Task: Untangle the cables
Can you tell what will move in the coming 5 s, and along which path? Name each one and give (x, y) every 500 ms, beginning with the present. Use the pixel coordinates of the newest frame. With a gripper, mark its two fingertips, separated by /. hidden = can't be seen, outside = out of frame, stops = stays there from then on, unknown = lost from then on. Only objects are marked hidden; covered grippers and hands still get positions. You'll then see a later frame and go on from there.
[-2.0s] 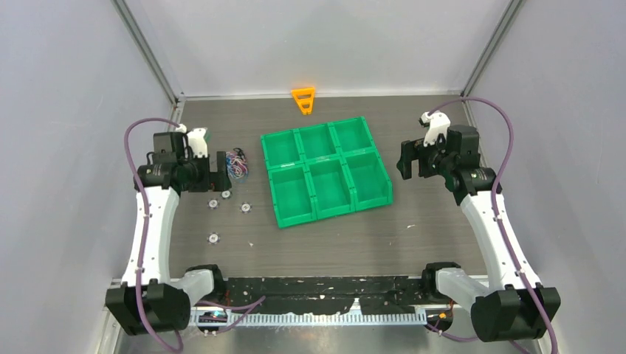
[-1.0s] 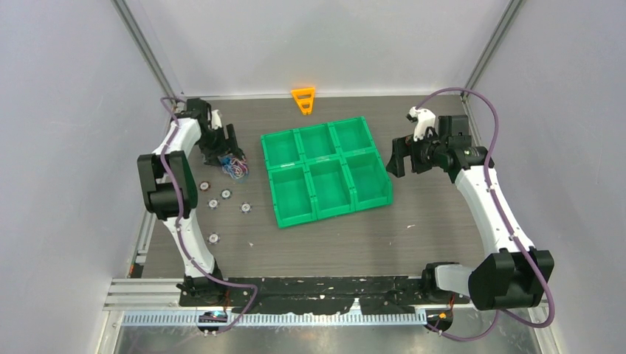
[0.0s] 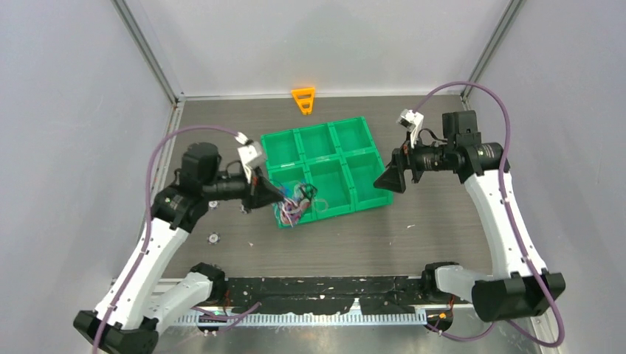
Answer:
black cable: (304, 196) (343, 226) (360, 208) (392, 219) (381, 232) (358, 220) (349, 217) (347, 229) (392, 225) (390, 218) (394, 189)
white cable: (296, 206) (331, 230) (346, 208) (372, 218) (370, 234) (348, 221) (341, 216) (344, 231) (353, 231) (360, 232) (351, 229)
white cable: (294, 208) (330, 232) (344, 210) (369, 220) (369, 237) (347, 224) (338, 219) (347, 234) (354, 236) (363, 236) (353, 232)
blue cable: (290, 204) (327, 225) (331, 212) (363, 217) (360, 228) (340, 218) (335, 215) (322, 233) (297, 252) (290, 259) (290, 259)
red cable: (294, 210) (331, 236) (343, 219) (347, 229) (360, 252) (346, 242) (329, 237) (344, 241) (356, 233) (361, 231) (346, 232)
purple cable: (293, 209) (329, 233) (343, 213) (368, 223) (368, 237) (346, 226) (338, 221) (342, 234) (334, 236) (349, 236) (338, 237)
robot's left gripper: (285, 195)/(285, 196) (327, 221)/(327, 222) (305, 218)/(305, 219) (268, 245)/(268, 246) (292, 217)/(292, 249) (332, 206)/(339, 234) (304, 226)/(304, 228) (285, 229)/(285, 231) (263, 235)/(263, 248) (334, 215)/(333, 246) (336, 237)/(336, 238)
robot's right gripper: (374, 184)/(386, 167) (348, 231)/(348, 204) (374, 203)/(374, 202) (412, 213)/(412, 212) (383, 221)/(383, 220) (365, 212)/(365, 210) (389, 206)/(389, 205) (399, 224)/(399, 223) (406, 206)/(407, 205) (401, 201)/(401, 200) (415, 167)/(416, 165)

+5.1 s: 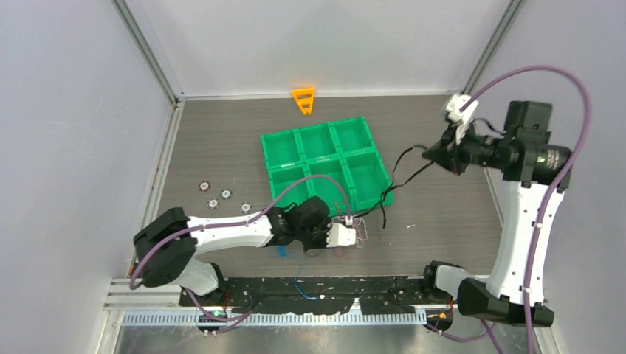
black cable: (394, 186) (420, 154) (444, 147) (398, 128) (390, 108) (376, 132) (382, 156) (378, 169) (369, 148) (361, 141) (366, 171)
white cable: (350, 229) (322, 239) (307, 251) (303, 252) stops
white cable: (351, 232) (324, 241) (308, 254) stops
blue cable: (290, 259) (292, 268) (284, 267) (275, 264) stops
red cable: (344, 232) (313, 240) (299, 253) (292, 254) stops
purple cable: (336, 238) (317, 241) (304, 251) stops
robot's left gripper: (327, 242)/(327, 243) (282, 257)/(282, 257) (277, 243)/(271, 267) (280, 216)/(282, 249) (272, 202)/(281, 233) (271, 199)/(281, 229) stops
robot's right gripper: (423, 153)/(424, 152) (471, 110)/(472, 109) (463, 110)/(465, 109) (410, 89)/(411, 87) (398, 72)/(399, 71) (388, 92)/(389, 91) (390, 126)/(390, 125) (387, 150)/(388, 150) (369, 106)/(370, 105) (367, 107)/(368, 106) (378, 169)/(379, 168)

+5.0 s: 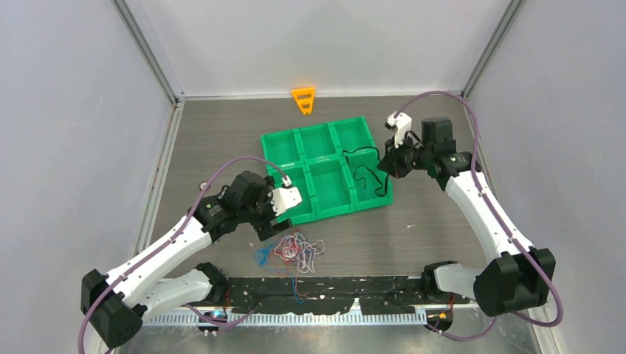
black cable: (366, 170) (366, 180) (367, 182) (366, 186) (366, 186) (366, 181) (368, 172) stops
robot's left gripper: (267, 199)/(279, 227) (269, 200)/(280, 228) (269, 201)/(280, 229) (269, 201)/(280, 229) (271, 204)/(281, 232) (271, 204)/(281, 232) (270, 206)/(280, 234) (286, 221)/(286, 249) (304, 240)/(298, 251) (300, 233)/(291, 245) (296, 240)/(296, 240)
robot's right gripper: (378, 167)/(379, 166) (367, 179)/(368, 178) (358, 171)/(363, 167) (363, 170)/(377, 153) (370, 204)/(375, 186) (362, 206)/(364, 198) (362, 182)/(362, 182) (360, 196)/(368, 175) (337, 226)/(343, 210) (313, 239)/(319, 224) (305, 240)/(312, 227)

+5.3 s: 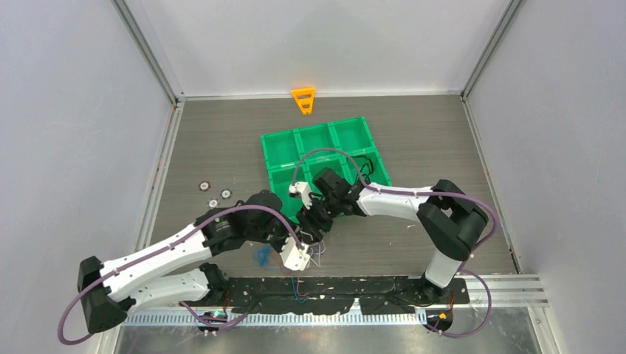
white cable: (303, 248) (308, 225) (310, 212) (321, 228) (331, 238) (331, 238) (331, 238) (331, 238) (331, 238) (327, 236) (319, 237)
white cable: (307, 252) (316, 242) (330, 234) (333, 240) (320, 249) (322, 249) (322, 249) (322, 249) (322, 249) (315, 249) (306, 252)
blue cable: (274, 263) (276, 263) (286, 259) stops
red cable: (293, 254) (305, 249) (326, 242) (336, 243) (334, 244) (334, 244) (334, 244) (334, 244) (334, 244) (329, 244) (319, 244)
purple cable: (303, 251) (314, 243) (329, 237) (338, 240) (336, 244) (336, 244) (336, 244) (336, 244) (336, 244) (331, 245) (321, 245)
robot's left gripper: (301, 229)/(301, 230) (293, 186)/(293, 187) (256, 150)/(256, 151) (269, 222)/(270, 223) (270, 232)/(270, 233) (292, 223)/(296, 233) (312, 231)/(316, 235) (314, 232)/(315, 233) (308, 225)/(315, 232) (318, 226)/(318, 226) (311, 219)/(311, 219)
robot's right gripper: (304, 242)/(309, 232) (324, 238)/(324, 237) (337, 207)/(337, 206) (359, 233)/(360, 221) (353, 236)/(354, 220) (344, 235)/(348, 219) (351, 233)/(356, 219) (360, 231)/(365, 216) (360, 236)/(364, 216) (354, 248)/(354, 220) (332, 234)/(339, 212)

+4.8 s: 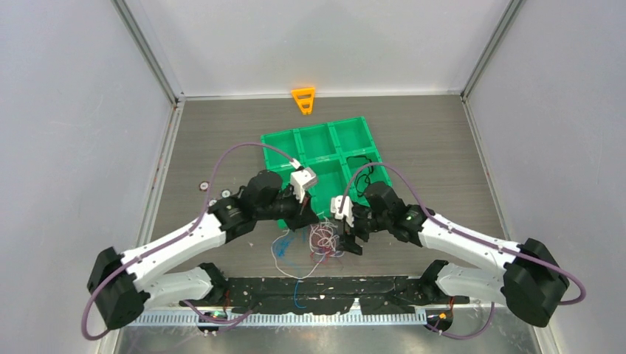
white cable: (324, 236) (314, 237) (319, 231) (330, 226) (318, 185) (286, 147) (248, 149) (300, 164) (304, 163) (303, 173) (284, 154)
white cable: (310, 249) (301, 255) (299, 250) (308, 250) (320, 251) (338, 257) (349, 258) stops
blue cable: (290, 257) (288, 257) (288, 257) (290, 256) (306, 250) (319, 246) (327, 244) stops
red cable: (326, 243) (313, 244) (319, 240) (328, 238) (335, 236) (360, 245) (373, 245) (374, 237) (375, 229) stops
purple cable: (328, 245) (315, 244) (320, 238) (332, 239) (345, 249) (364, 256) (374, 260) stops
robot's left gripper: (318, 218)/(318, 219) (312, 219)/(312, 219) (318, 213)/(318, 213) (324, 189)/(324, 190) (306, 113)/(306, 114) (244, 57)/(245, 59) (226, 68)/(227, 69) (290, 119)/(290, 119) (300, 116)/(301, 117) (290, 139)/(290, 139) (274, 113)/(275, 114)
robot's right gripper: (337, 247)/(339, 220) (318, 221)/(327, 199) (309, 215)/(318, 195) (317, 221)/(323, 208) (324, 227)/(328, 216) (358, 242)/(358, 235) (369, 246)/(369, 226) (361, 230)/(364, 200) (365, 213)/(375, 189) stops

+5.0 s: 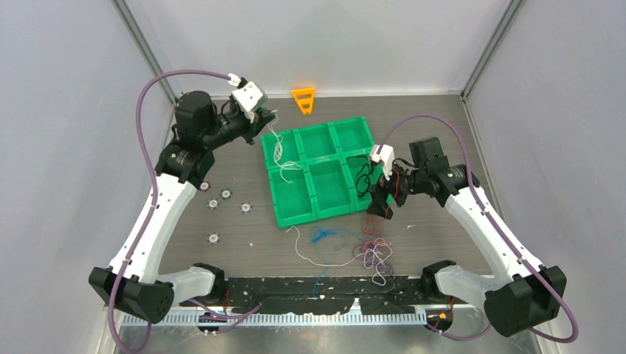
white cable: (283, 154) (290, 132) (284, 131) (278, 138) (273, 143) (270, 138) (266, 107) (284, 121) (277, 120) (279, 127) (287, 156)
robot's left gripper: (274, 114)/(275, 114) (274, 83)/(275, 84) (270, 92)/(270, 92) (262, 104)/(262, 104) (250, 109)/(251, 110) (241, 107)/(242, 108) (254, 46)/(255, 46) (267, 80)/(268, 80) (264, 66)/(265, 66) (268, 87)/(269, 87) (291, 140)/(292, 141)
robot's right gripper: (368, 210)/(378, 188) (369, 210)/(380, 188) (371, 211)/(382, 188) (373, 213)/(384, 189) (374, 214)/(385, 191) (375, 214)/(385, 191) (374, 214)/(385, 191) (374, 214)/(385, 191) (375, 216)/(385, 193) (375, 219)/(385, 196) (378, 222)/(387, 199)

